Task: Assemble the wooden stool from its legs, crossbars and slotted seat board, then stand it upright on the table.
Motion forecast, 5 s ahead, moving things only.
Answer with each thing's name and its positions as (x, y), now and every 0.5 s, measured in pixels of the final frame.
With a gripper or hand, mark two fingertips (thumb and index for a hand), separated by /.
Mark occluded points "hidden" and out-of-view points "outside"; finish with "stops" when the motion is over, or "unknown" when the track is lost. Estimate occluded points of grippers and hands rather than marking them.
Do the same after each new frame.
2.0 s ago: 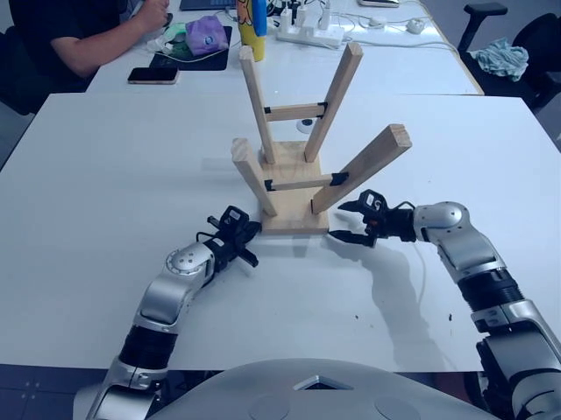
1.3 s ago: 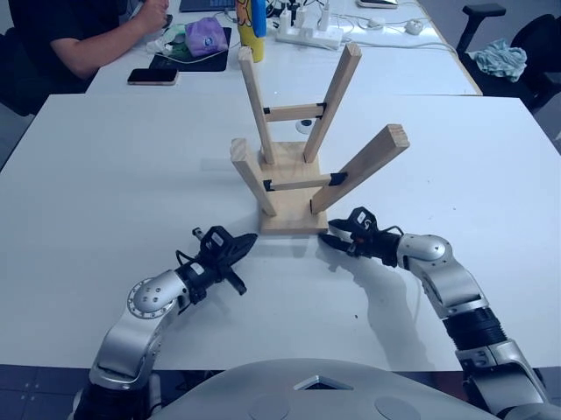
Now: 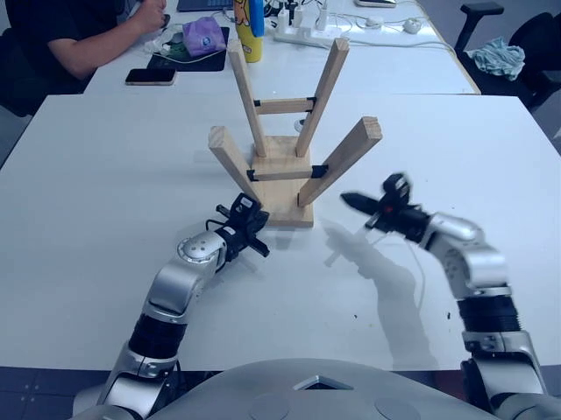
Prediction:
wooden stool: (286, 144) (286, 144) (283, 144) (285, 143) (285, 142) (284, 141) (282, 140) (284, 139) (289, 137) (295, 136) (299, 136)
left gripper: (267, 213)/(268, 215) (266, 213)/(267, 215) (264, 212)/(265, 215) (264, 211)/(265, 213) (259, 202)/(260, 205) (249, 183)/(251, 186) (239, 165)/(242, 166) (232, 146)/(235, 147) (227, 127)/(231, 129) (223, 109)/(227, 110) (189, 106)/(192, 106)
right gripper: (341, 197)/(342, 194) outside (313, 68)/(316, 64) outside (345, 36)/(349, 32) (368, 63)/(372, 61) (392, 91)/(395, 90) (400, 105)/(403, 104) (384, 99)/(387, 98) (368, 94)/(371, 92) (386, 66)/(390, 65)

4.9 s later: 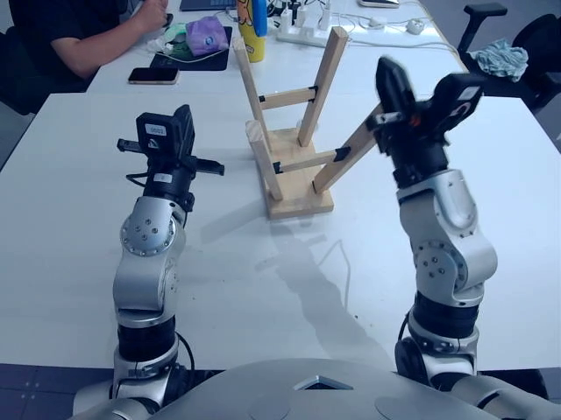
wooden stool: (299, 136) (298, 136) (294, 137) (294, 137) (300, 140) (304, 142) (306, 143) (302, 143) (291, 144) stops
left gripper: (184, 105)/(188, 105) (207, 109)/(210, 110) (225, 115)/(229, 115) (165, 90)/(168, 90) (168, 108)/(172, 109) (218, 145)/(221, 146) (201, 191)/(203, 192) (280, 207)/(280, 210) (285, 215)/(285, 218) (278, 211)/(279, 214) (272, 207)/(273, 209)
right gripper: (380, 58)/(385, 57) (408, 99)/(411, 97) (355, 146)/(358, 144) (429, 91)/(433, 90) (411, 114)/(415, 113) (371, 153)/(374, 151) (341, 188)/(344, 186) (326, 222)/(327, 220) (310, 224)/(311, 221) outside outside

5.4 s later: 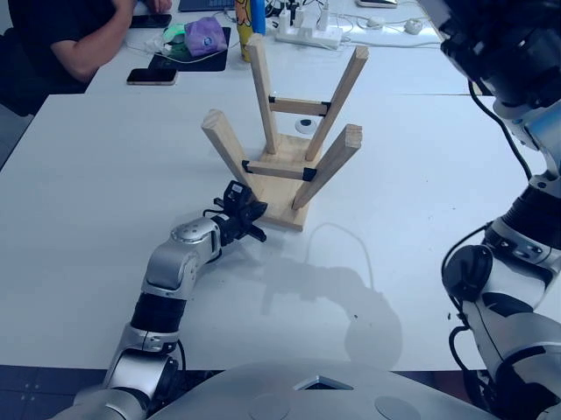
wooden stool: (288, 144) (287, 144) (287, 144) (287, 143) (288, 143) (284, 145) (296, 155) (310, 167) (313, 171) stops
left gripper: (266, 203)/(267, 206) (267, 203)/(268, 206) (267, 203)/(268, 206) (267, 203)/(268, 206) (265, 203)/(265, 206) (256, 217)/(256, 220) (247, 216)/(248, 219) (247, 213)/(248, 216) (247, 216)/(248, 219) (238, 232)/(240, 235) (242, 227)/(244, 229)
right gripper: outside outside outside (290, 78)/(292, 73) (330, 103)/(332, 100) (303, 160)/(304, 157) (281, 191)/(282, 188) (277, 181)/(278, 178) (293, 235)/(293, 232) (352, 259)/(352, 256) (380, 224)/(382, 222)

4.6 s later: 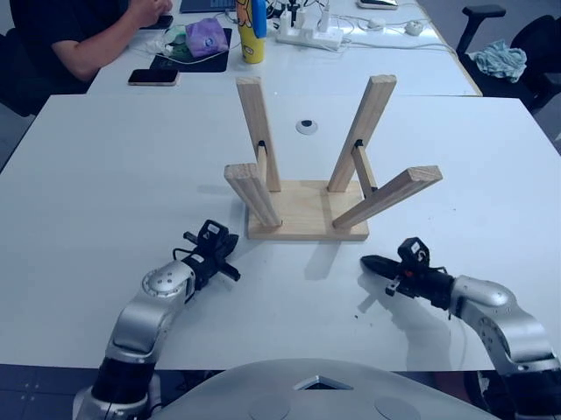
wooden stool: (313, 171) (313, 171) (312, 171) (310, 171) (306, 166) (302, 161) (299, 157) (296, 153) (296, 133) (299, 108) (297, 98)
left gripper: (237, 234)/(238, 237) (243, 226)/(245, 228) (240, 224)/(242, 226) (236, 221)/(238, 223) (225, 214)/(228, 215) (214, 207)/(217, 208) (212, 203)/(215, 205) (230, 208)/(232, 209) (222, 180)/(225, 182) (213, 131)/(217, 133) (207, 99)/(211, 101)
right gripper: (360, 261)/(361, 258) (383, 219)/(386, 216) (371, 224)/(374, 221) (362, 227)/(365, 224) (363, 220)/(366, 217) (365, 212)/(368, 210) (362, 207)/(366, 205) (354, 202)/(357, 199) (360, 180)/(363, 177) (371, 141)/(374, 138) (382, 99)/(386, 96)

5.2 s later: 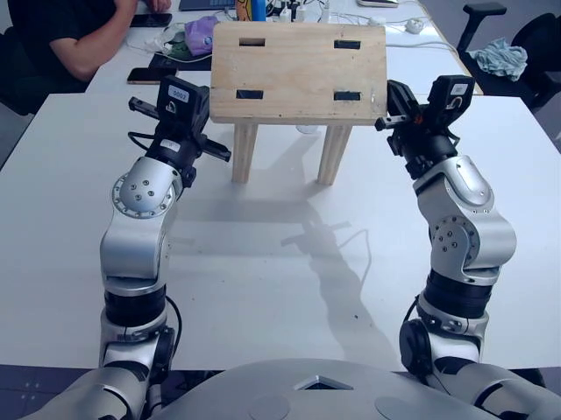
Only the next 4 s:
wooden stool: (295, 94) (301, 97) (306, 100) (309, 98) (309, 92) (309, 81) stops
left gripper: (205, 86)/(209, 87) (227, 126)/(230, 128) (250, 165)/(251, 168) (262, 176)/(263, 179) (260, 159)/(260, 162) (246, 129)/(247, 132) (209, 112)/(211, 113) (193, 107)/(196, 108) (212, 103)/(215, 104)
right gripper: (387, 82)/(390, 80) (376, 120)/(378, 117) (365, 158)/(367, 155) (347, 174)/(348, 171) (329, 166)/(329, 163) (317, 145)/(318, 142) (332, 143)/(334, 141) (334, 144)/(338, 142) (342, 131)/(346, 130)
hand on the left: outside outside outside outside (145, 4)/(152, 14) (147, 4)/(155, 15) (150, 3)/(157, 14) (170, 18)/(177, 17) (181, 34)/(188, 23)

